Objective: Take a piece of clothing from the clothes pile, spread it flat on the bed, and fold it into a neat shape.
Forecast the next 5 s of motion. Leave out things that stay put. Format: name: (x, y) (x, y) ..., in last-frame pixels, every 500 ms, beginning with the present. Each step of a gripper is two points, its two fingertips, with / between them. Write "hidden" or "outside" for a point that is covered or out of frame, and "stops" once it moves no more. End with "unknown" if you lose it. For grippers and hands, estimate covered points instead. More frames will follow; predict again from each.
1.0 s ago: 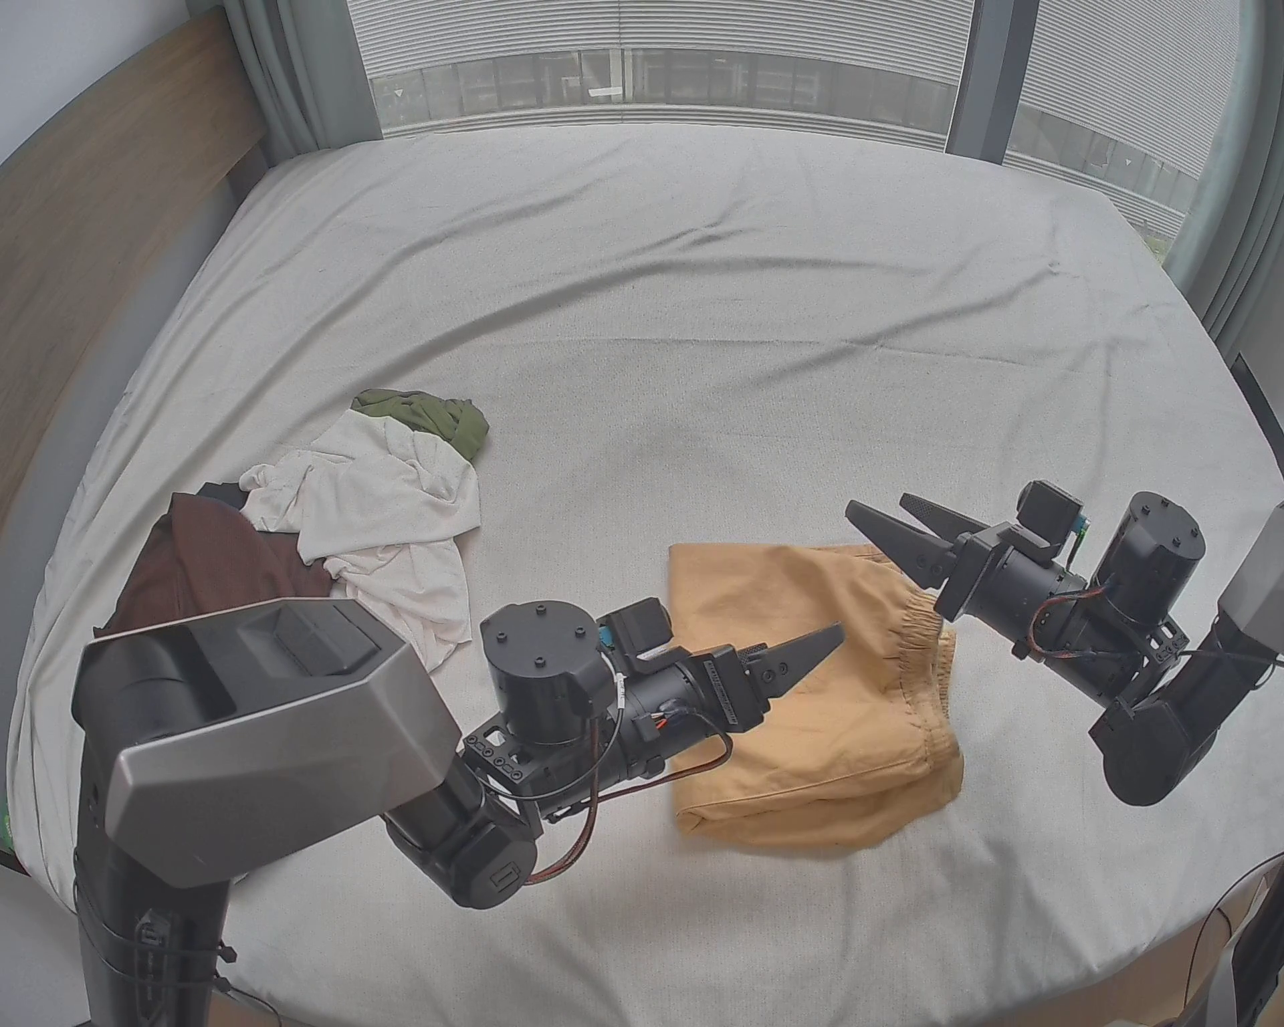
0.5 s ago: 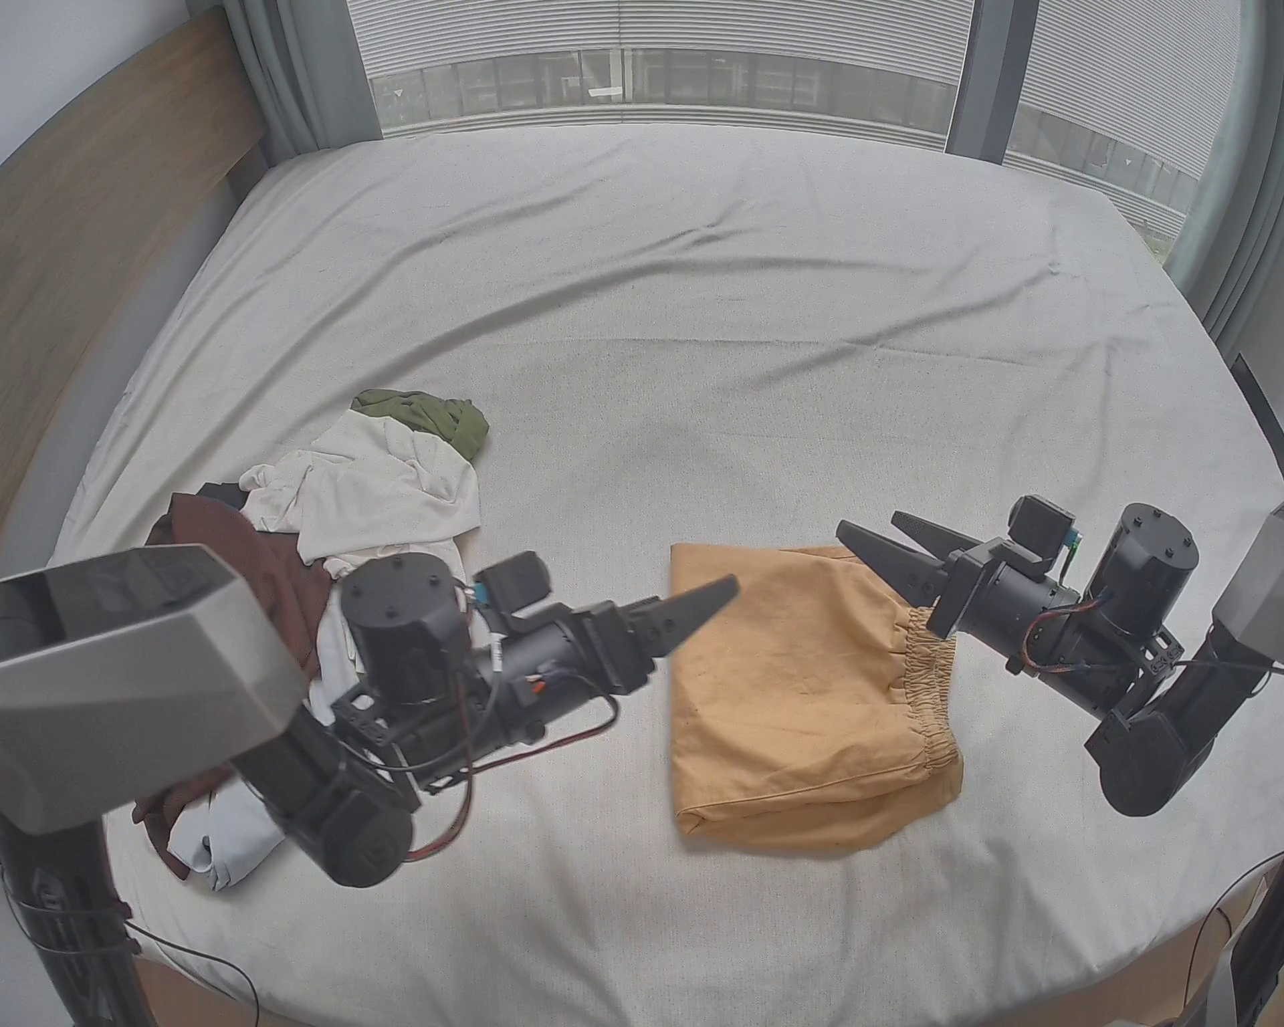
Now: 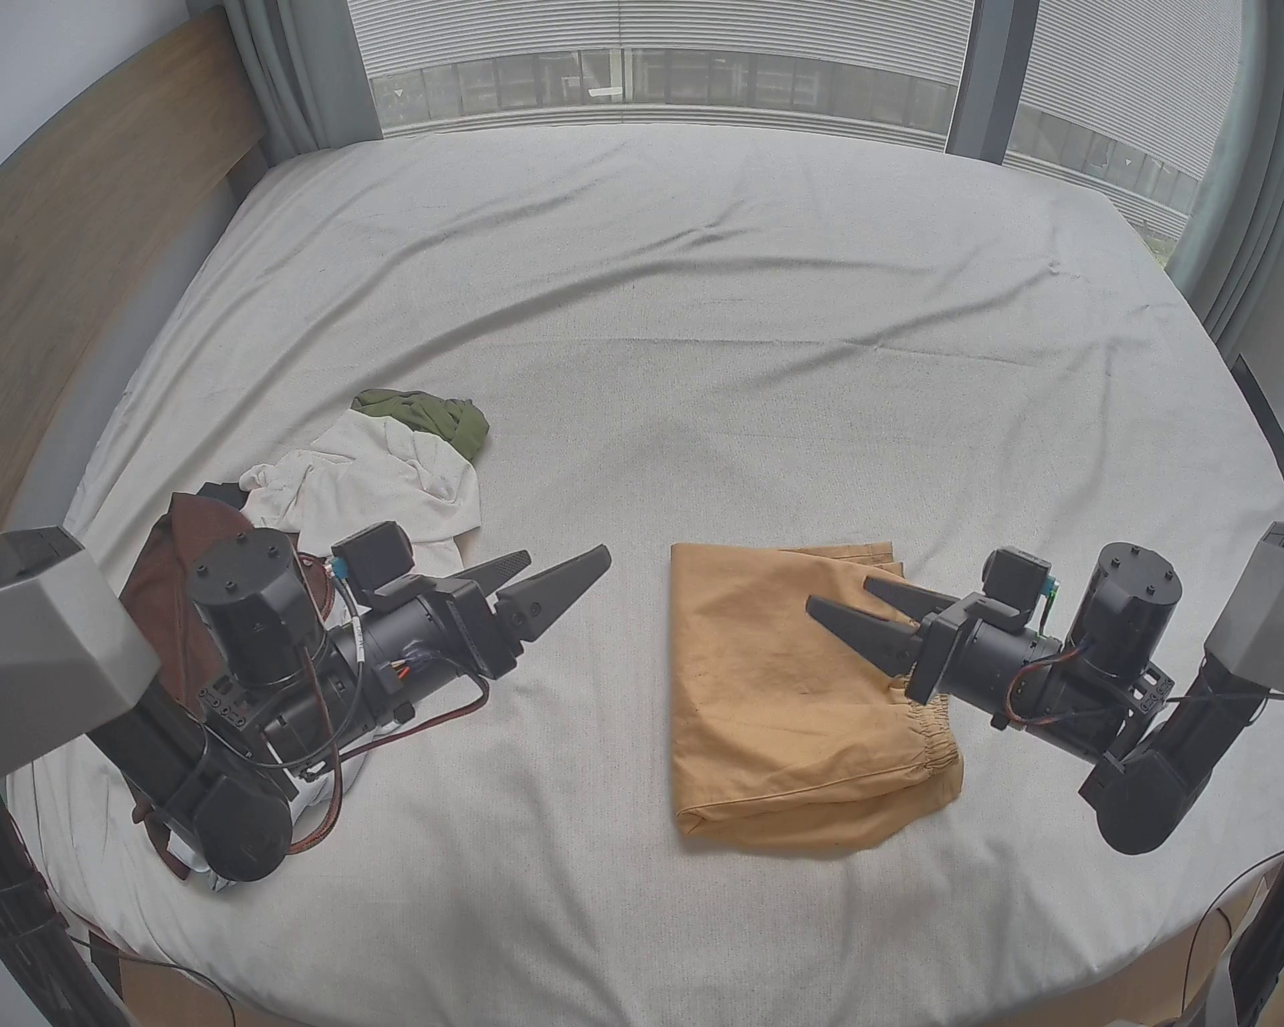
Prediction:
tan folded shorts: (809, 696) (809, 696) (809, 696) (809, 696) (808, 696) (806, 696) (801, 694) (781, 680) (752, 637) (737, 571) (721, 505)
robot's left gripper: (522, 555)/(600, 559) (455, 626)/(530, 672) (423, 684)/(491, 754) (420, 699)/(486, 770) (421, 702)/(488, 773) (422, 703)/(488, 774) (422, 706)/(489, 777) stops
robot's right gripper: (815, 606)/(872, 587) (876, 670)/(937, 652) (935, 681)/(995, 670) (927, 728)/(988, 721) (889, 755)/(946, 758) (844, 747)/(900, 750) (862, 766)/(872, 766) (822, 708)/(831, 707) (807, 647)/(814, 644) (789, 551)/(796, 550) (774, 434)/(781, 437)

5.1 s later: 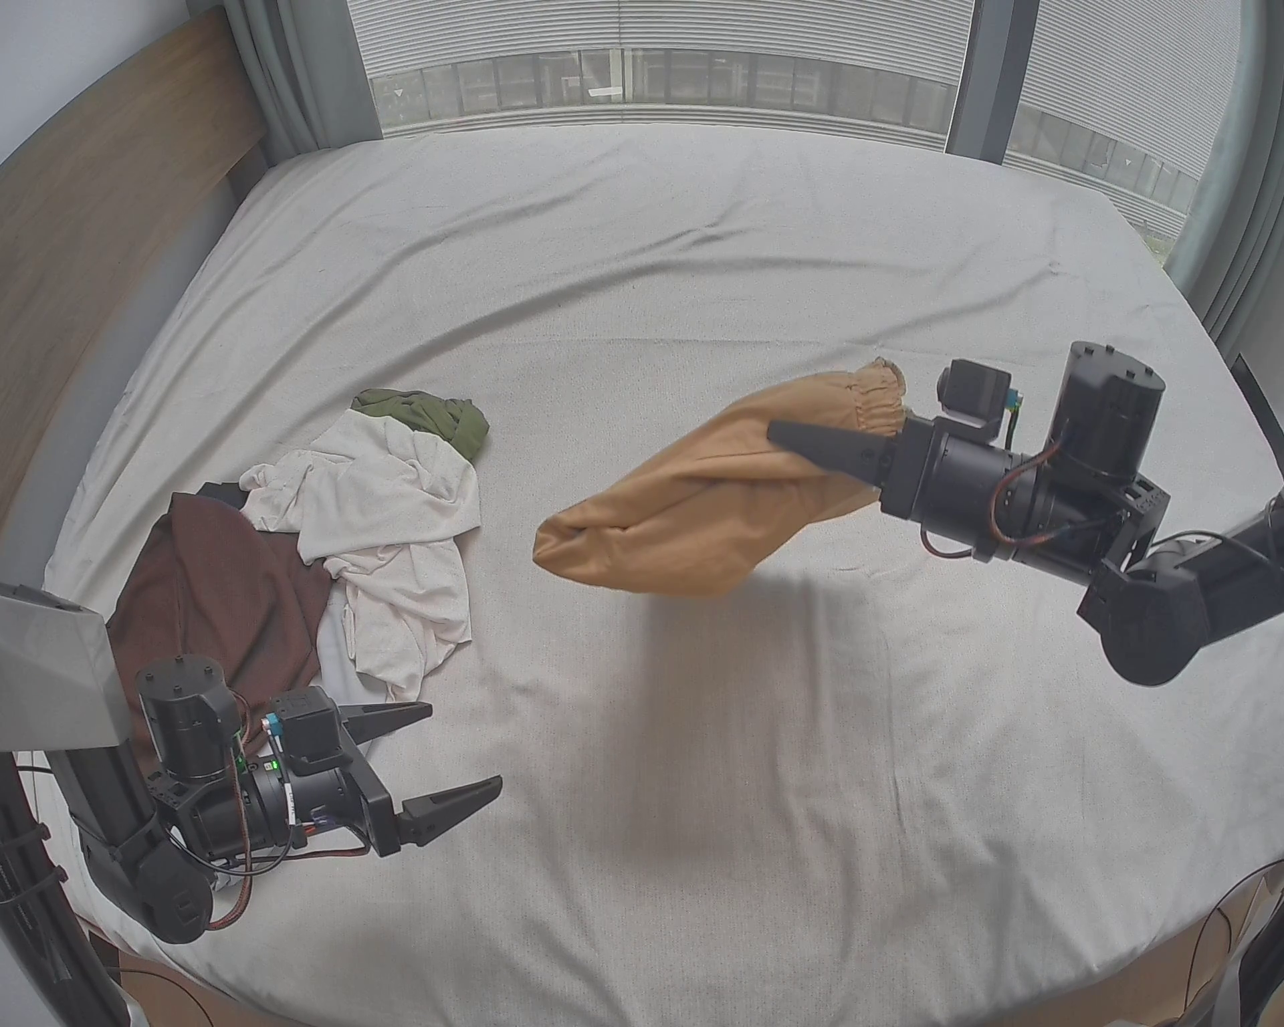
tan folded shorts: (718, 491) (696, 383) (674, 331) (672, 435) (680, 468) (687, 494) (688, 497) (689, 499) stops
robot's left gripper: (430, 709)/(497, 782) (431, 713)/(497, 786) (431, 719)/(497, 792) (429, 724)/(495, 798) (428, 722)/(494, 795) (426, 717)/(491, 789) (423, 708)/(489, 778) (424, 701)/(489, 771) (422, 704)/(487, 771) (418, 685)/(481, 746) (359, 632)/(410, 707)
robot's right gripper: (772, 406)/(779, 409) (739, 301)/(747, 307) (700, 263)/(708, 268) (709, 405)/(718, 406) (727, 508)/(736, 509) (715, 556)/(769, 556) (773, 576)/(829, 567) (760, 439)/(816, 443) (694, 531)/(757, 529) (708, 529)/(773, 523) (895, 421)/(949, 422)

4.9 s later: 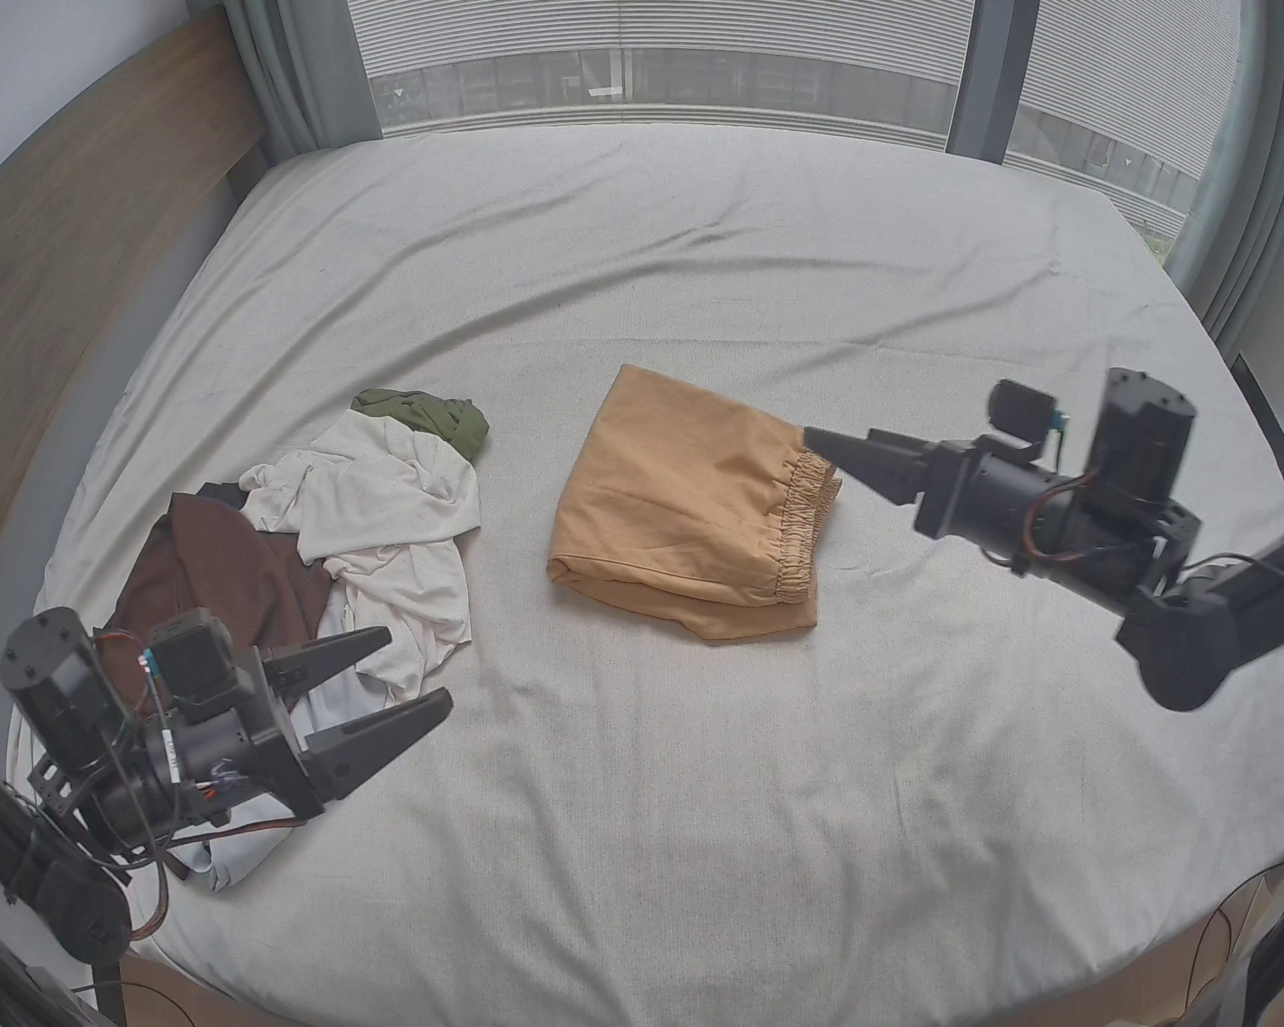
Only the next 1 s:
robot's left gripper: (379, 631)/(435, 699) (252, 740)/(274, 870) (167, 886)/outside
robot's right gripper: (832, 421)/(893, 423) (1135, 536)/(1151, 507) (1244, 764)/(1259, 691)

